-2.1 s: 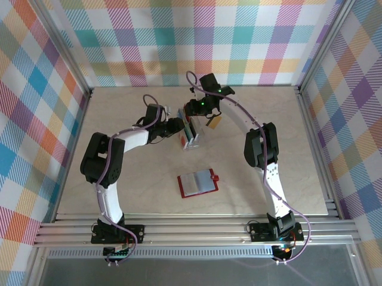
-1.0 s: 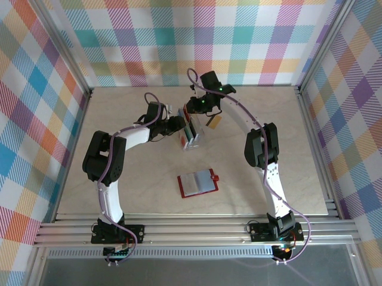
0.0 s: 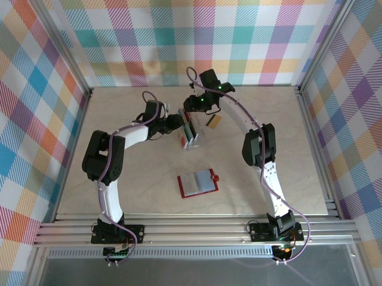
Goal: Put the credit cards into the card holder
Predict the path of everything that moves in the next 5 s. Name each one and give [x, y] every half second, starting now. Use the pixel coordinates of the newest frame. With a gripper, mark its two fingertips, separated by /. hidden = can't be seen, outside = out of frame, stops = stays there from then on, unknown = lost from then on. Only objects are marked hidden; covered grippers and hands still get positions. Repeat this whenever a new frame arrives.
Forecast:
gold credit card: hidden [186, 111] [186, 111] [186, 111] [188, 110] [191, 110] [195, 110] stops
robot's left gripper: [178, 126]/[183, 122] [178, 124]/[183, 120] [177, 119]/[182, 115] [179, 118]/[184, 114] [180, 117]/[185, 113] [183, 113]/[185, 111] [189, 109]/[189, 109] [190, 110]/[190, 110] [189, 114]/[192, 113] [188, 115]/[192, 113] [185, 116]/[189, 113]
robot's right gripper: [185, 109]/[191, 109] [185, 112]/[190, 112] [185, 112]/[189, 112] [185, 111]/[188, 111] [188, 110]/[189, 110] [192, 109]/[192, 109] [198, 108]/[198, 108] stops

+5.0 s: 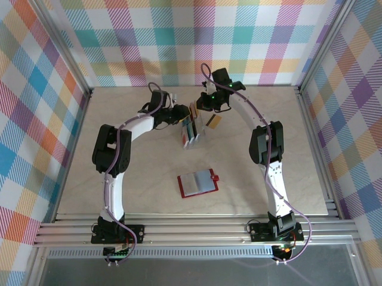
robot's left gripper: [186, 116]/[189, 113] [182, 115]/[186, 112] [196, 100]/[196, 100] [197, 107]/[197, 107] stops

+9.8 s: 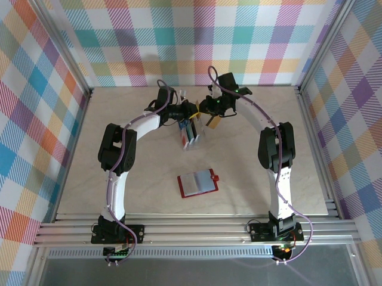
gold credit card: [198, 108] [198, 109] [197, 110] [196, 110] [196, 110] [195, 109] [200, 111] [206, 141] [206, 174] [202, 181] [199, 181]
robot's left gripper: [199, 113]/[199, 112] [199, 113]/[199, 112] [189, 115]/[190, 114] [185, 116]/[186, 115] [183, 124]/[185, 123] [183, 126]/[185, 124] [182, 142]/[184, 141] [177, 163]/[181, 163] [177, 171]/[181, 172] [177, 175]/[180, 175] [177, 175]/[180, 175]
robot's right gripper: [199, 111]/[201, 112] [198, 110]/[202, 112] [194, 109]/[199, 110] [195, 114]/[199, 114] [196, 114]/[199, 115] [197, 111]/[197, 111] [203, 112]/[203, 112] [218, 154]/[218, 154] [213, 181]/[213, 181] [207, 183]/[207, 183] [205, 184]/[205, 184]

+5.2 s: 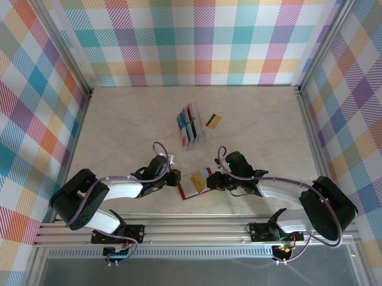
robot's left gripper: [177, 175]/[180, 175] [177, 174]/[180, 175] [178, 174]/[180, 175] [174, 173]/[176, 173] [176, 184]/[178, 184] [181, 177]/[183, 177] [181, 177]/[183, 177] stops
robot's right gripper: [205, 184]/[205, 184] [206, 183]/[206, 183] [205, 184]/[205, 184] [204, 186]/[204, 186] [205, 185]/[205, 185] [208, 186]/[208, 186] [208, 185]/[208, 185] [204, 185]/[204, 185] [195, 186]/[199, 187] [207, 180]/[220, 181] [216, 181]/[228, 181]

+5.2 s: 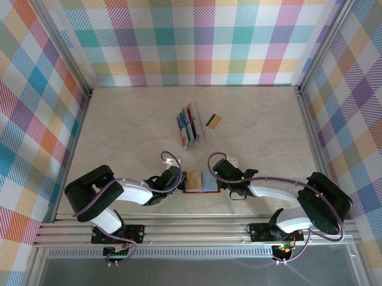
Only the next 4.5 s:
red card holder wallet: [201, 182] [195, 182] [192, 184] [190, 181] [191, 180] [191, 179] [191, 179] [188, 178] [190, 178] hidden
robot's left gripper: [183, 174]/[185, 175] [184, 174]/[186, 174] [173, 176]/[178, 176] [161, 181]/[168, 181] [182, 174]/[188, 175] [185, 170]/[192, 171] [182, 170]/[188, 170] [179, 171]/[185, 171] [174, 172]/[182, 172] [168, 176]/[178, 176]
robot's right gripper: [222, 179]/[224, 179] [195, 177]/[195, 177] [179, 179]/[182, 178] [167, 174]/[178, 173] [183, 163]/[195, 162] [202, 172]/[214, 173] [198, 178]/[210, 179] [187, 175]/[196, 176] [191, 176]/[192, 176] [225, 168]/[226, 168]

